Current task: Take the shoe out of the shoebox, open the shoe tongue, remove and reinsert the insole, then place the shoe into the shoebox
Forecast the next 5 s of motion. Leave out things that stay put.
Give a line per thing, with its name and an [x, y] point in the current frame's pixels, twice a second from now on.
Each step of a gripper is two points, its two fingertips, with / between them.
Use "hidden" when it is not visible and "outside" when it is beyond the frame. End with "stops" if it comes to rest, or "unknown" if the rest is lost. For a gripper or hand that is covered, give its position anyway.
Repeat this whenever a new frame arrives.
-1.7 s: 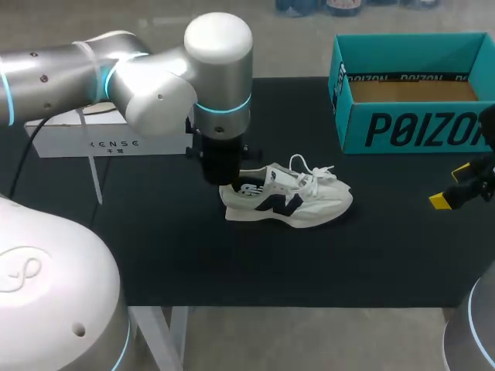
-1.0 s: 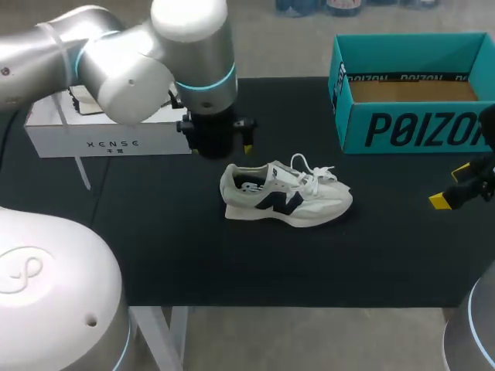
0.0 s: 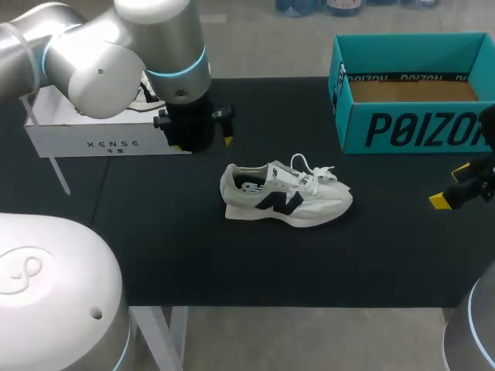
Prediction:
robot's left gripper: [223, 141]/[183, 147] [223, 141]/[183, 147] [222, 142]/[183, 149] [226, 146]/[189, 165] [206, 165]/[178, 196] [195, 166]/[179, 204] [192, 166]/[182, 205] [190, 166]/[181, 206] [192, 167]/[187, 206] [201, 179]/[195, 215] [200, 179]/[195, 214]

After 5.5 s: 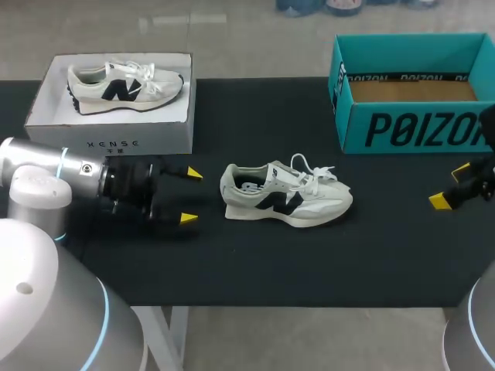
white sneaker with black logo: [285, 195] [285, 195] [285, 195] [286, 195] [289, 194] [293, 194] [296, 193] [297, 193] [300, 193] [304, 194] [305, 194]
black insole with white logo: [288, 195] [288, 195] [288, 195] [289, 195] [291, 194] [295, 194] [298, 193] [300, 193] [302, 193] [306, 194] [307, 194]
robot's left gripper: [201, 182]/[196, 217] [207, 184]/[204, 218] [219, 180]/[216, 212] [228, 179]/[224, 210] [232, 183]/[228, 212] [233, 182]/[230, 212] [238, 182]/[237, 210] [238, 187]/[236, 216] [236, 187]/[234, 216] [245, 186]/[242, 216] [246, 185]/[244, 214]

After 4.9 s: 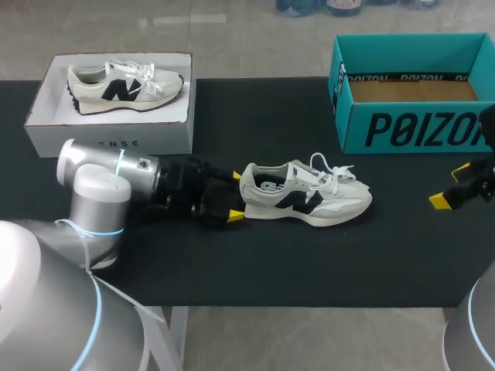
robot's right gripper: [433, 203]/[453, 180] [433, 203]/[453, 180] [433, 203]/[453, 180] [433, 203]/[453, 180] [433, 203]/[453, 180] [433, 203]/[453, 180] [433, 203]/[453, 180] [433, 203]/[453, 180] [433, 203]/[453, 180] [417, 201]/[445, 181] [392, 184]/[427, 171]

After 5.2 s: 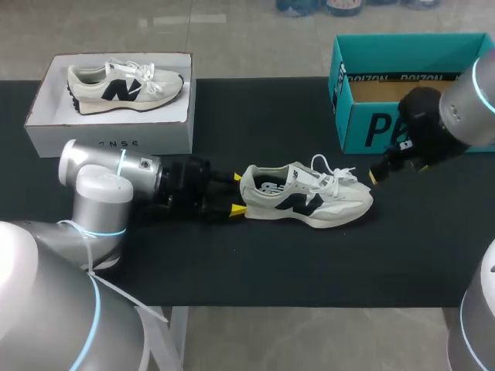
robot's right gripper: [374, 179]/[411, 168] [356, 169]/[392, 160] [326, 174]/[364, 171] [291, 181]/[331, 178] [277, 171]/[317, 169] [276, 176]/[315, 172] [276, 181]/[314, 175] [284, 181]/[322, 176] [305, 175]/[317, 173] [326, 168]/[327, 168] [332, 169]/[338, 169]

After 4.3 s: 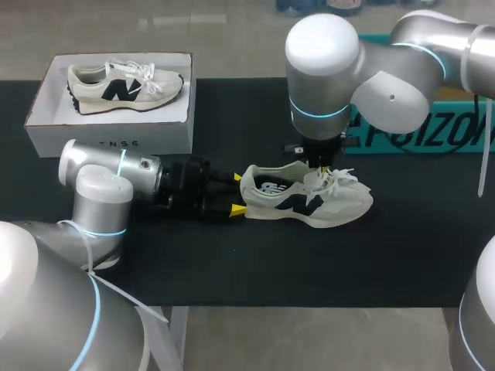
robot's right gripper: [319, 169]/[320, 169] [334, 168]/[336, 168] [315, 164]/[338, 165] [287, 174]/[323, 166] [282, 185]/[308, 162] [283, 184]/[300, 152] [279, 197]/[288, 162] [284, 179]/[286, 172] [288, 178]/[288, 177] [286, 184]/[289, 173] [286, 190]/[289, 177]

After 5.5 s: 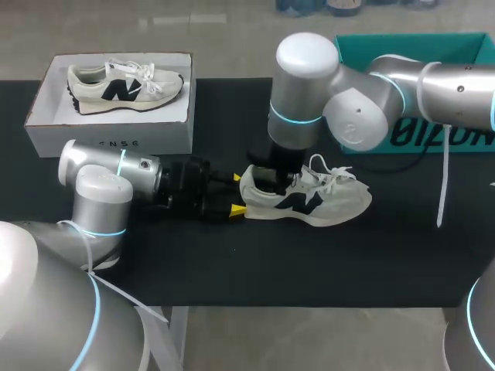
black insole with white logo: [307, 195] [308, 195] [308, 194] [308, 187] [300, 179] [289, 172] [278, 165] [274, 145] [272, 113] [275, 92] [275, 87]
robot's right gripper: [281, 198]/[283, 189] [284, 193]/[285, 192] [288, 184]/[288, 184] [298, 171]/[298, 171] [293, 166]/[293, 166] [275, 159]/[276, 159] [268, 137]/[269, 137] [267, 115]/[268, 114] [263, 86]/[263, 86] [265, 60]/[265, 60] [264, 57]/[265, 56]

